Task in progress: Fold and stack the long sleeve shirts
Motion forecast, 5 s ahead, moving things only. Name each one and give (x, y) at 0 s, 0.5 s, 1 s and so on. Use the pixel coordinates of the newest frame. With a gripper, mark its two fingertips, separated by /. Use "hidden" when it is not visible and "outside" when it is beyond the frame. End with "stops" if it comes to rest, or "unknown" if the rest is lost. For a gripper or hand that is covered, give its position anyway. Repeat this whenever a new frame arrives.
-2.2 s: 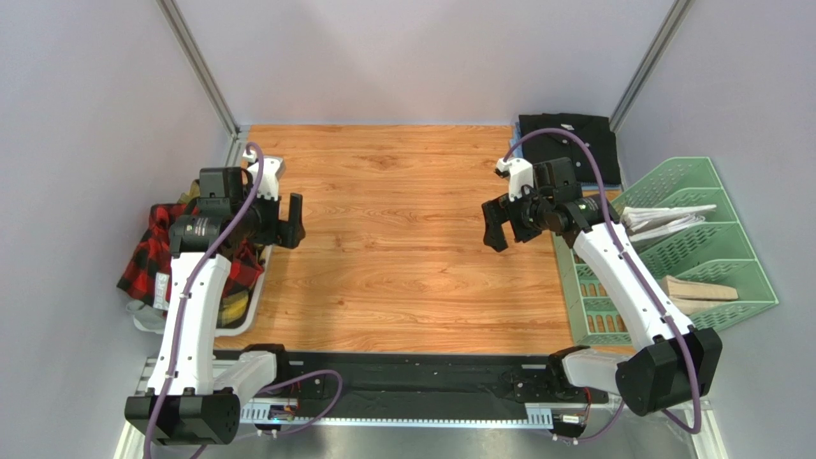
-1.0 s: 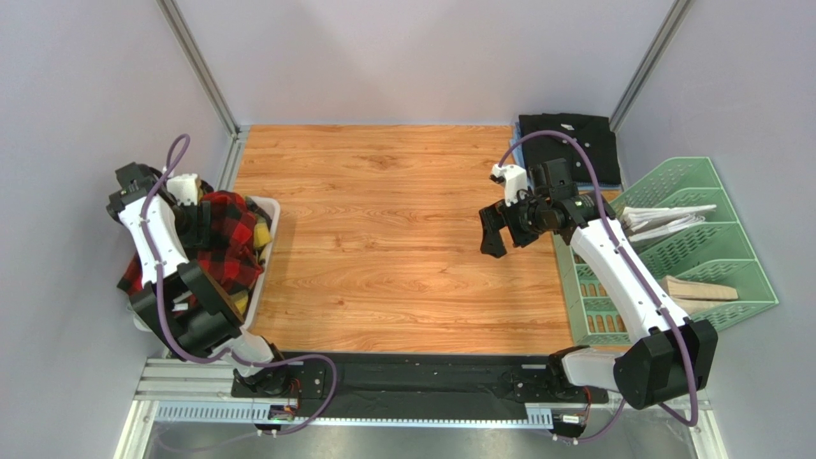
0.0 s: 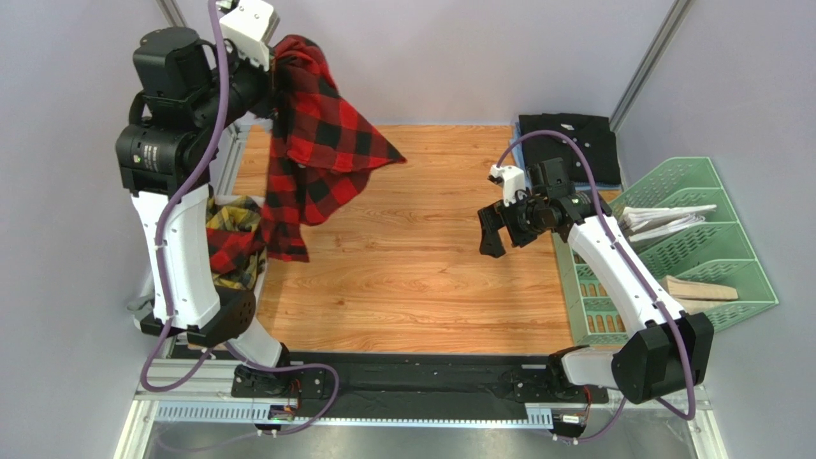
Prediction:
red and black plaid shirt: (307, 157) (366, 127) (427, 119) (457, 111) (419, 174) (426, 238) stops
robot's left gripper: (285, 73)/(285, 73) (350, 26)/(350, 26) (443, 17)/(443, 17) (415, 6)/(415, 6) (416, 105)/(425, 115) (345, 217)/(363, 235) (363, 231)/(379, 244) (369, 165)/(369, 165) (412, 127)/(412, 127) (425, 120)/(425, 120) (412, 129)/(412, 129)
robot's right gripper: (482, 251)/(510, 236) (485, 246)/(513, 232) (488, 241)/(517, 229) (496, 236)/(525, 227) (497, 234)/(525, 226) (482, 244)/(508, 235) (452, 260)/(473, 252) (459, 238)/(482, 226) (452, 178)/(479, 157) (434, 194)/(455, 170) (427, 191)/(444, 172)

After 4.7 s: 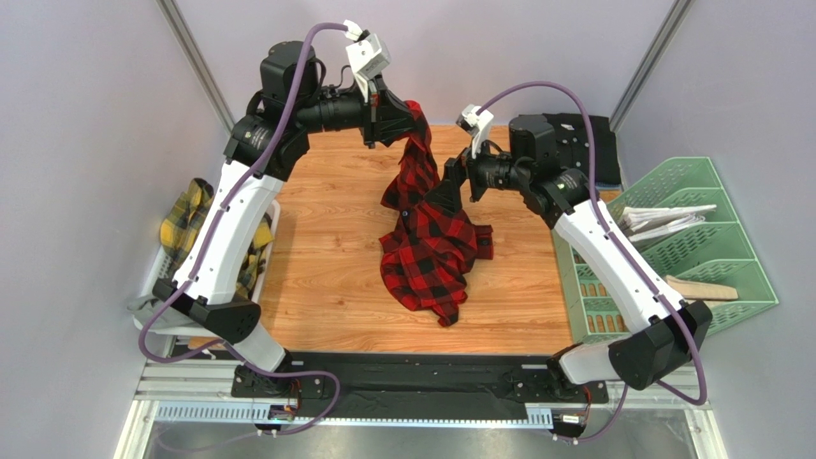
red and black plaid shirt: (428, 236) (425, 241) (414, 261) (407, 277) (408, 278) (431, 278) (431, 279) (429, 282) (423, 284) (422, 284) (428, 292)
robot's left gripper: (425, 120)/(425, 120) (368, 153)/(368, 153) (315, 217)/(315, 217) (365, 160)/(365, 160) (366, 160)/(366, 160) (345, 186)/(345, 186) (326, 201)/(329, 215) (318, 228)/(335, 239) (347, 195)/(347, 195) (309, 225)/(329, 233) (320, 236)/(326, 238)
robot's right gripper: (425, 196)/(446, 174) (440, 211)/(457, 189) (427, 269)/(432, 269) (408, 256)/(414, 257) (417, 258)/(422, 258) (473, 273)/(481, 275) (466, 268)/(475, 268) (459, 283)/(467, 283) (442, 285)/(453, 287) (428, 221)/(438, 219) (446, 279)/(456, 277)

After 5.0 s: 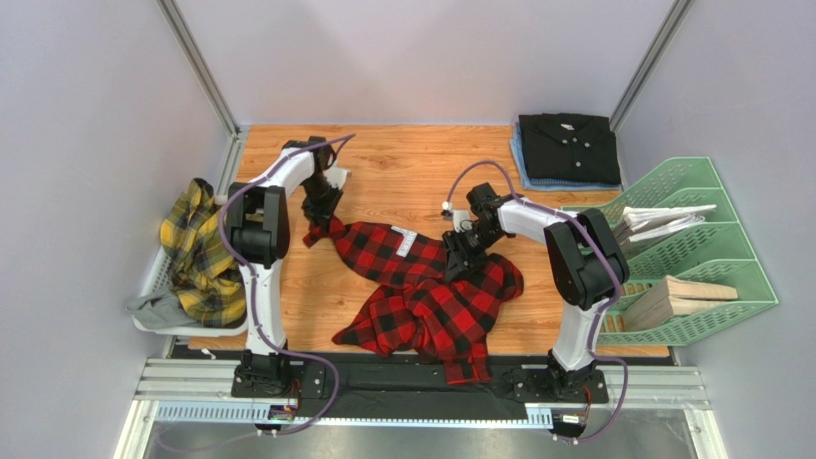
red and black plaid shirt: (428, 293) (427, 298) (426, 293) (426, 293) (429, 297) (439, 289) (446, 282) (449, 272) (459, 256) stops
robot's left gripper: (323, 232)/(327, 233) (356, 181)/(356, 181) (360, 154)/(360, 154) (357, 157)/(357, 157) (371, 157)/(371, 157) (381, 250)/(381, 274) (373, 290)/(374, 311) (371, 287)/(371, 287) (389, 264)/(389, 264) (362, 268)/(367, 283) (361, 232)/(357, 250)
robot's right gripper: (446, 282)/(456, 280) (432, 248)/(450, 246) (417, 236)/(435, 231) (406, 234)/(417, 231) (411, 235)/(411, 235) (453, 181)/(453, 181) (484, 169)/(484, 169) (518, 165)/(518, 165) (538, 156)/(538, 156) (540, 166)/(540, 166) (539, 172)/(539, 172)

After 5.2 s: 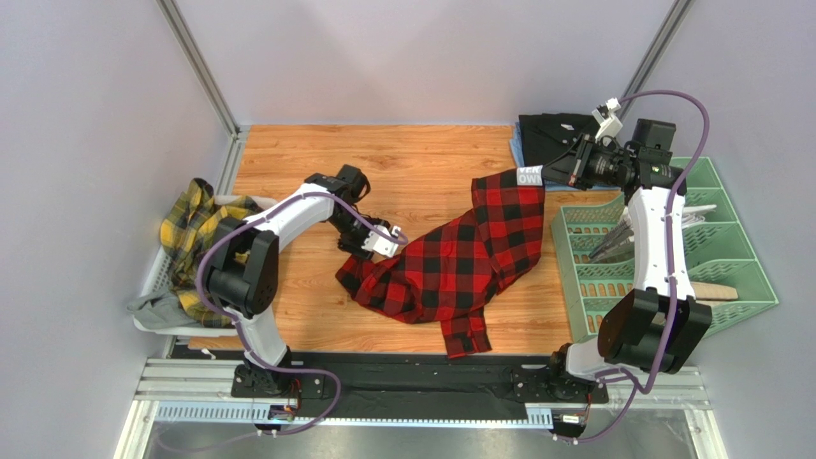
red and black plaid shirt: (460, 260) (460, 260) (460, 260) (463, 259) (479, 220) (474, 231) (463, 239) (452, 238) (446, 249) (444, 268) (444, 268)
robot's left gripper: (374, 242)/(365, 257) (367, 250)/(355, 264) (370, 249)/(356, 264) (357, 254)/(357, 254) (317, 222)/(317, 222) (321, 259)/(325, 266) (397, 198)/(405, 212) (452, 220)/(452, 220) (400, 285)/(398, 293) (363, 236)/(371, 271) (390, 267)/(396, 287)
robot's right gripper: (538, 173)/(538, 173) (538, 174)/(538, 174) (538, 178)/(538, 178) (547, 176)/(547, 176) (598, 136)/(598, 136) (582, 156)/(582, 156) (566, 187)/(566, 187) (558, 206)/(558, 206) (549, 204)/(549, 204) (550, 225)/(550, 225) (551, 235)/(551, 235)

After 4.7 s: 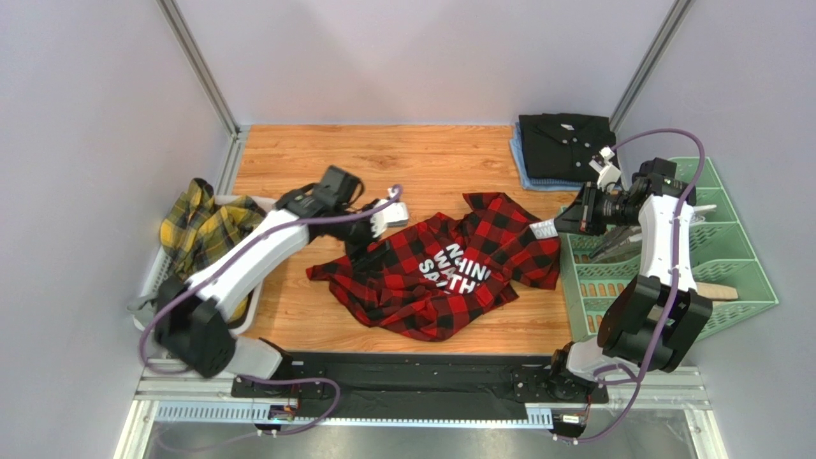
red and black plaid shirt: (444, 268) (444, 268) (444, 268) (442, 264) (441, 239) (441, 234) (440, 237) (430, 247) stops
robot's left gripper: (379, 244)/(384, 270) (391, 268)/(391, 268) (374, 219)/(380, 231) (387, 272)/(392, 288) (357, 209)/(362, 215) (388, 232)/(390, 249) (389, 254)/(389, 254) (370, 319)/(368, 332) (370, 237)/(375, 255) (404, 286)/(399, 307) (414, 290)/(405, 308)
robot's right gripper: (550, 227)/(550, 227) (550, 237)/(550, 237) (544, 228)/(544, 228) (537, 242)/(537, 242) (523, 211)/(523, 211) (518, 229)/(518, 229) (517, 248)/(517, 248) (524, 237)/(524, 237) stops

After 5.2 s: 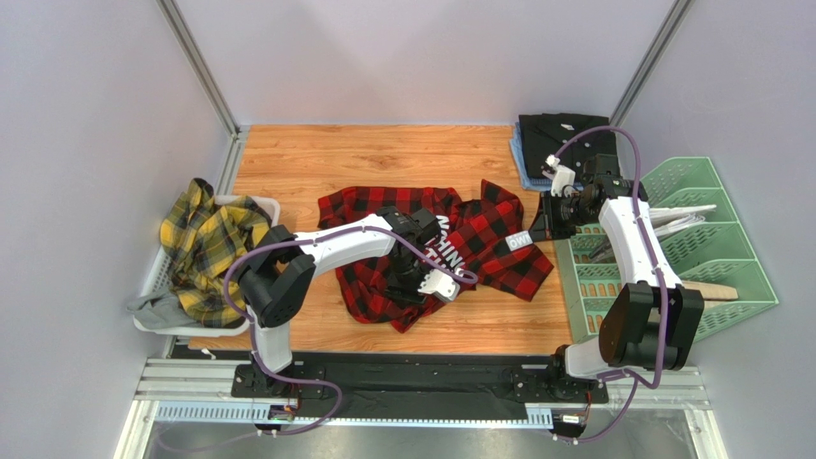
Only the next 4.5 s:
red and black plaid shirt: (428, 249) (428, 247) (443, 197) (464, 161) (485, 174) (433, 215) (412, 263) (408, 265) (406, 263) (407, 247)
robot's left gripper: (412, 294)/(404, 309) (395, 286)/(395, 286) (318, 171)/(318, 171) (285, 123)/(285, 123) (206, 110)/(206, 110) (300, 97)/(300, 97) (307, 135)/(319, 148) (327, 226)/(336, 237) (318, 253)/(325, 260) (302, 231)/(310, 237)
robot's right gripper: (527, 239)/(527, 239) (527, 239)/(527, 239) (578, 136)/(578, 136) (608, 87)/(608, 87) (757, 85)/(757, 85) (615, 32)/(615, 32) (502, 142)/(534, 136) (503, 240)/(513, 236) (512, 269)/(520, 265) (533, 242)/(544, 236)

